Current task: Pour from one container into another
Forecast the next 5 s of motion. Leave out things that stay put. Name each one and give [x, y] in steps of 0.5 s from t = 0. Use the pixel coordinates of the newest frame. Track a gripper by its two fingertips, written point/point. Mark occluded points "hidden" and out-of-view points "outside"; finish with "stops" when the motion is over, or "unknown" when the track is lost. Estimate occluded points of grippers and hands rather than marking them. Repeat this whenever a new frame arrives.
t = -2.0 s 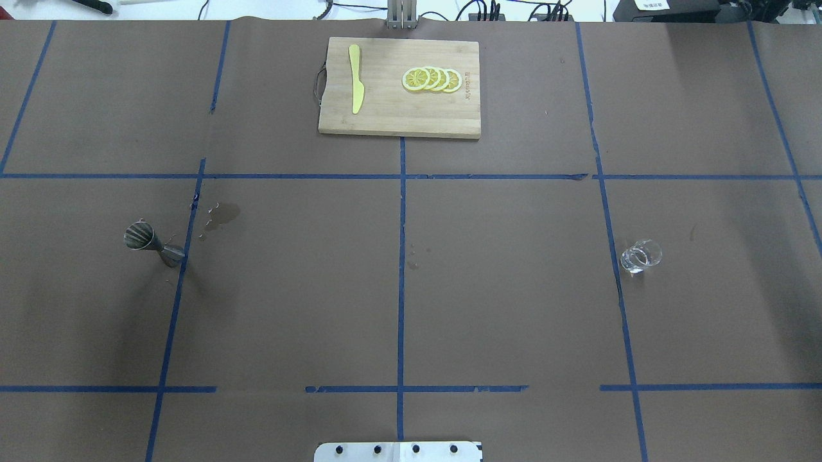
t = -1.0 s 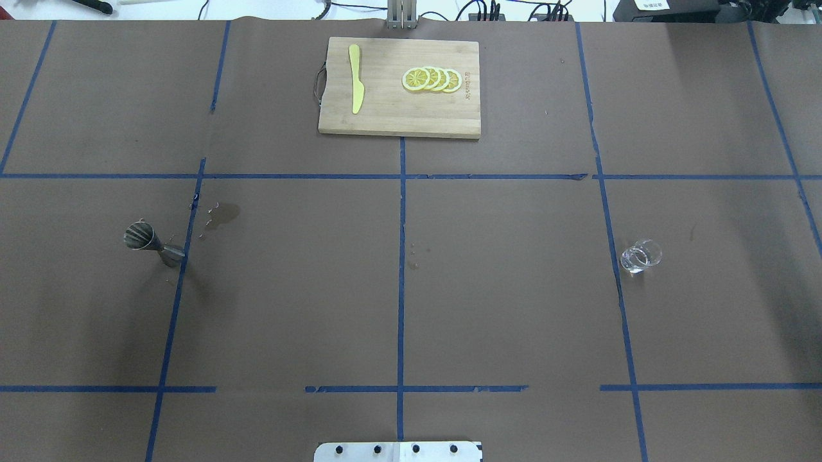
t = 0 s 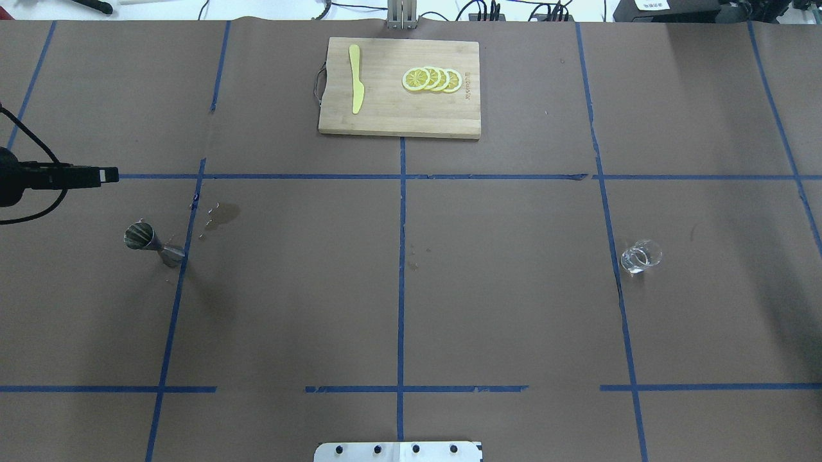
robot's left gripper: [104, 203]/[141, 207] [110, 228]/[157, 228] [126, 255]/[175, 255] [127, 273]/[176, 273] [136, 279]/[184, 280] [149, 282]/[195, 282] [151, 275]/[197, 274] [155, 273]/[201, 271] [154, 275]/[200, 274] [161, 273]/[199, 272] [166, 271]/[197, 270]

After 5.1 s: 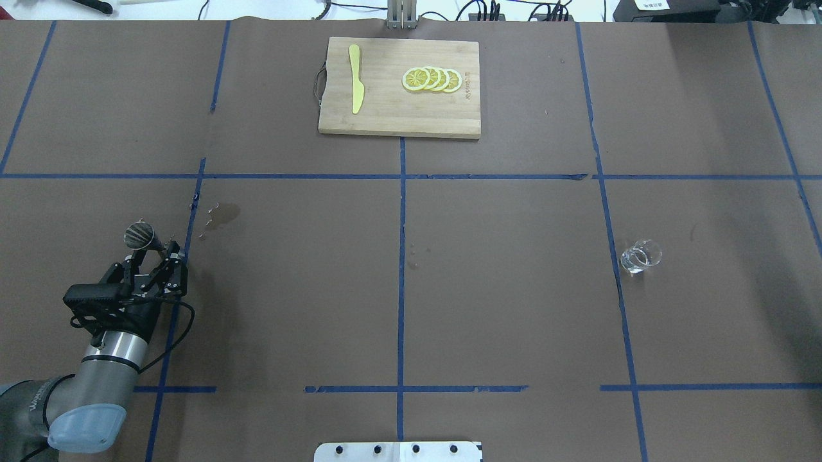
steel jigger: [154, 245] [154, 245] [153, 241] [151, 237] [187, 233] [247, 230] [306, 228] [340, 235] [370, 237] [387, 235] [393, 237]
robot's left gripper: [167, 270]/[196, 269] [171, 268]/[191, 267] [173, 264]/[185, 264] [173, 258]/[184, 258] [210, 245]/[221, 247] [257, 236]/[268, 239] [320, 247]/[331, 251] [355, 257]/[365, 262] [384, 256]/[394, 262] [395, 258]/[405, 264] [401, 260]/[411, 266]
robot's right gripper: outside outside outside outside [816, 181]/outside [772, 191]/[812, 180] [718, 205]/[761, 189] [651, 228]/[702, 212] [634, 238]/[685, 225] [627, 245]/[678, 231] [609, 260]/[661, 250]

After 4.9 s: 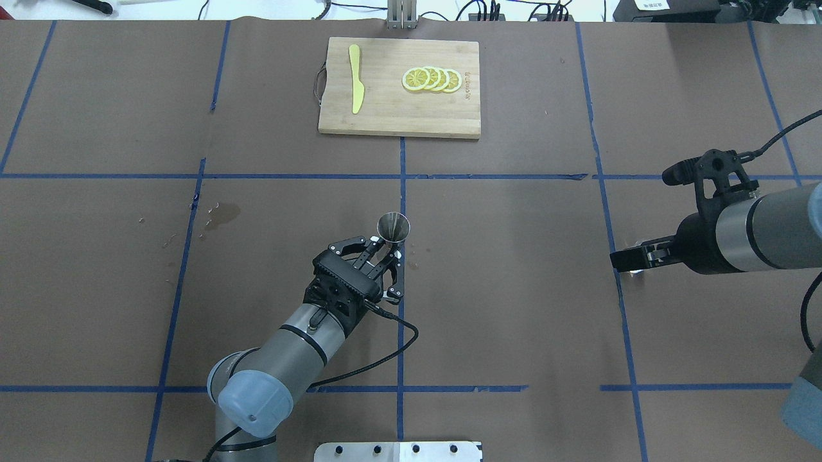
steel jigger: [393, 237] [396, 238] [402, 242] [411, 247] [414, 245] [418, 244] [420, 244] stops
robot's left gripper: [401, 260]/[410, 266] [403, 260]/[412, 267] [419, 269]/[428, 277] [422, 269]/[430, 277] [427, 265]/[435, 273] [430, 265]/[438, 272] stops
robot's right gripper: [612, 259]/[663, 247] [587, 265]/[642, 265] [594, 268]/[647, 272] [606, 265]/[658, 271] [611, 262]/[661, 268] [620, 265]/[668, 269] [625, 271]/[672, 274] [626, 276]/[673, 279] [618, 273]/[663, 276] [624, 266]/[669, 269] [623, 259]/[667, 264]

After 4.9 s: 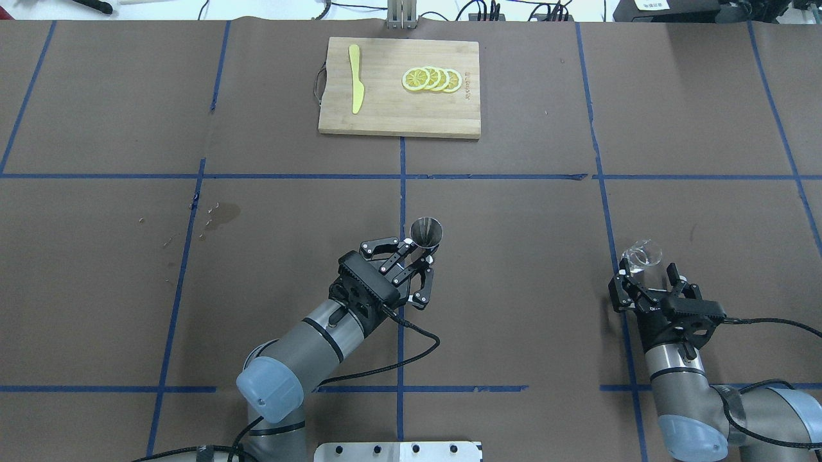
small clear glass cup: [641, 257] [641, 257] [641, 257] [641, 257] [642, 257] [632, 252] [607, 244] [574, 225] [518, 209] [484, 208] [468, 215]
robot's right gripper: [624, 260]/[668, 265] [620, 256]/[663, 261] [617, 255]/[660, 260] [617, 254]/[657, 258] [623, 253]/[648, 255] [602, 247]/[628, 247] [571, 238]/[598, 236] [549, 219]/[579, 214] [483, 209]/[515, 202] [466, 209]/[499, 200] [451, 222]/[484, 210]

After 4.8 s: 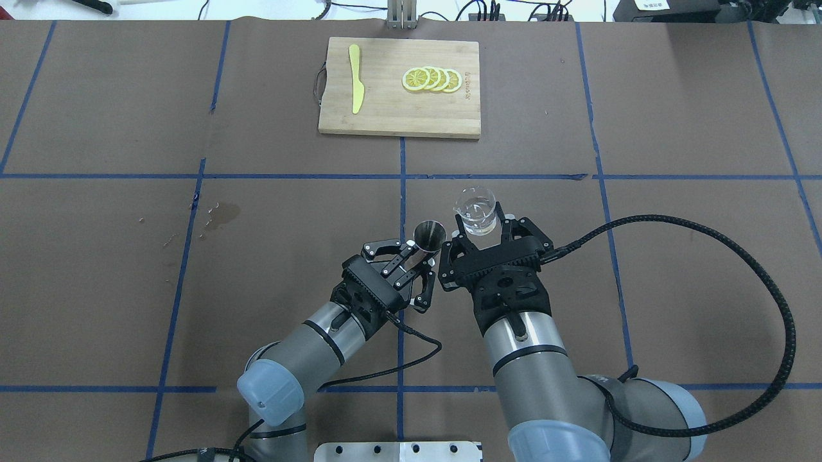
small clear glass cup: [477, 212] [456, 220] [451, 219] [452, 218] [452, 218] [452, 216] [453, 214] [454, 213] [455, 212] [455, 208] [456, 202]
robot's right gripper: [460, 215]/[493, 205] [442, 225]/[474, 212] [440, 222]/[471, 207] [445, 222]/[474, 205] [447, 222]/[474, 204] [450, 221]/[476, 202] [450, 219]/[474, 198] [454, 217]/[477, 197] [458, 217]/[478, 195] [457, 212]/[475, 188] [461, 205]/[476, 181]

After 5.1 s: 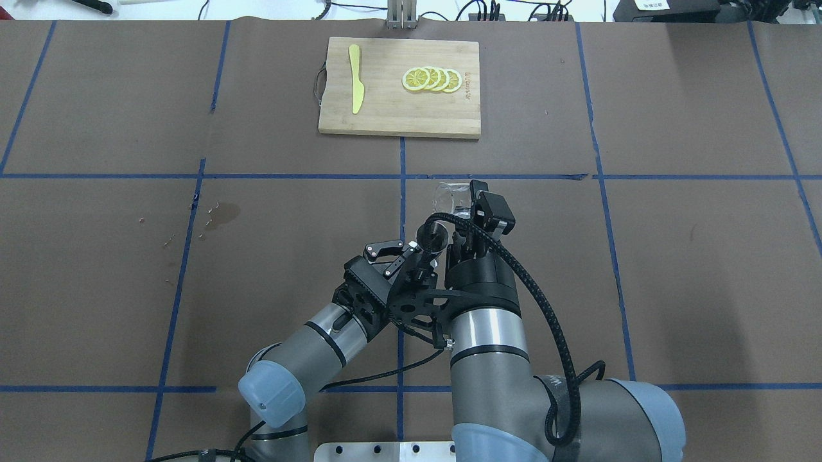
steel jigger: [430, 246] [431, 246] [432, 246] [432, 246] [433, 246] [430, 245] [413, 240] [348, 228] [243, 221] [155, 224] [113, 235]
small clear glass cup: [456, 201] [459, 204] [461, 205] [458, 207] [454, 208] [475, 211] [525, 221] [564, 233] [574, 236] stops
robot's left gripper: [440, 267]/[448, 275] [441, 266]/[450, 274] [442, 266]/[450, 274] [442, 266]/[450, 274] [442, 266]/[451, 274] [441, 264]/[449, 273] [425, 260]/[434, 268] [363, 246]/[372, 253] [255, 243]/[266, 249] [171, 240]/[183, 244] [145, 256]/[156, 260]
robot's right gripper: [462, 205]/[476, 181] [468, 208]/[480, 183] [470, 207]/[481, 183] [467, 209]/[480, 184] [454, 213]/[476, 189] [464, 214]/[496, 197] [508, 224]/[542, 216] [544, 236]/[575, 229] [555, 237]/[585, 231] stops

